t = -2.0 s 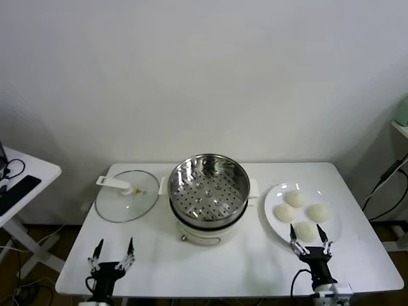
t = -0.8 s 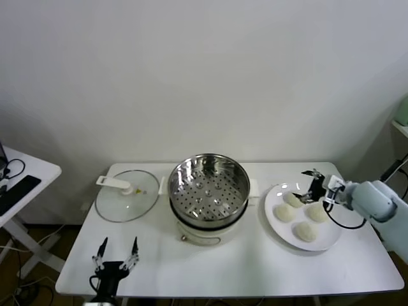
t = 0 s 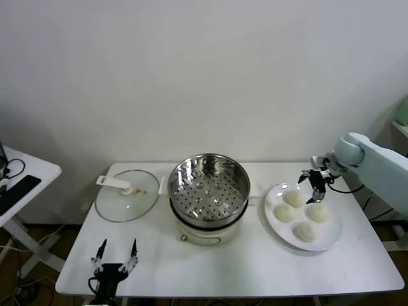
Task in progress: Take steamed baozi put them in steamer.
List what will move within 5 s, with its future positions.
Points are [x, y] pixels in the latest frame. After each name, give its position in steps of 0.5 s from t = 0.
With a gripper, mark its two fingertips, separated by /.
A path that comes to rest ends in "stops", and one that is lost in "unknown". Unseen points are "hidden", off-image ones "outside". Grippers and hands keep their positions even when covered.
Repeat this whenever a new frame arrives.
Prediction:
white baozi: [295, 198] [295, 198] [295, 198] [295, 193] [296, 187] [273, 150] [225, 154] [220, 161] [214, 168] [210, 173] [210, 173]
robot's right gripper: [299, 183]/[307, 204] [301, 187]/[309, 206] [294, 188]/[301, 207] [293, 190]/[298, 204] [294, 176]/[299, 187] [262, 141]/[272, 152] [215, 153]/[230, 160] [206, 167]/[220, 171] [203, 170]/[218, 175] [207, 155]/[228, 165] [259, 146]/[274, 164]

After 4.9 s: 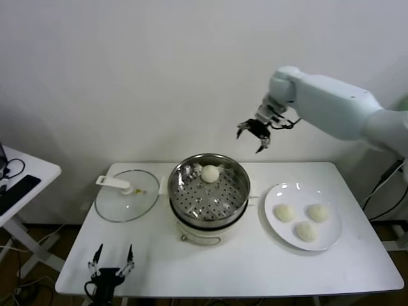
white baozi: [284, 212] [284, 212] [284, 212] [284, 211] [285, 205] [285, 191] [259, 155] [208, 157] [202, 169] [196, 181] [191, 192]
robot's right gripper: [246, 140]/[263, 157] [279, 172]/[288, 193] [283, 195]/[289, 216] [284, 204]/[289, 224] [283, 203]/[288, 220] [284, 182]/[290, 200] [254, 144]/[261, 164] [200, 153]/[207, 173] [190, 176]/[197, 194] [188, 180]/[195, 200] [208, 167]/[218, 189]

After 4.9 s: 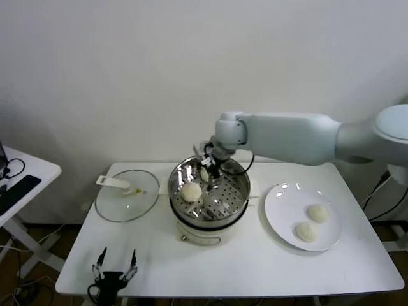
white baozi: [306, 231] [306, 231] [306, 231] [306, 231] [306, 229] [294, 198] [252, 174] [222, 189] [215, 207] [212, 209] [210, 210]
robot's left gripper: [105, 249]/[133, 250] [105, 249]/[132, 250] [104, 251]/[131, 252] [105, 251]/[133, 252] [105, 252]/[132, 253] [102, 253]/[130, 254] stops
robot's right gripper: [201, 170]/[210, 191] [263, 171]/[275, 192] [297, 204]/[308, 227] [303, 218]/[313, 241] [303, 221]/[310, 240] [295, 195]/[305, 212] [241, 156]/[258, 171] [209, 185]/[230, 192] [203, 208]/[223, 212] [201, 204]/[226, 208] [238, 174]/[260, 190]

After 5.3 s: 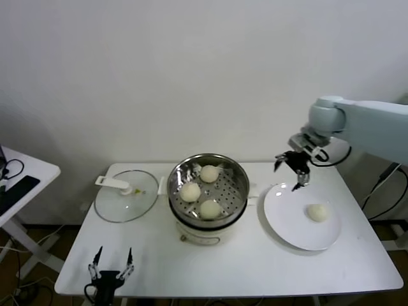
white baozi: [317, 212] [317, 212] [317, 212] [317, 212] [315, 211] [302, 178] [272, 180] [241, 182] [228, 185] [228, 189] [228, 189]
robot's right gripper: [273, 172]/[290, 193] [308, 189]/[320, 210] [316, 197]/[326, 218] [315, 200]/[323, 220] [314, 203]/[319, 218] [301, 174]/[308, 190] [257, 154]/[264, 171] [232, 165]/[238, 183] [227, 178]/[233, 195] [227, 179]/[233, 199] [227, 154]/[229, 177]

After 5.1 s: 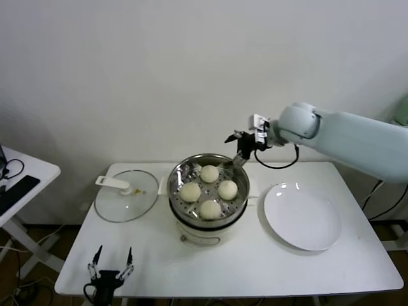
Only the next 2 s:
robot's right gripper: [225, 147]/[225, 170] [249, 128]/[235, 148] [272, 146]/[251, 160] [289, 215]/[265, 223] [297, 232]/[272, 237]

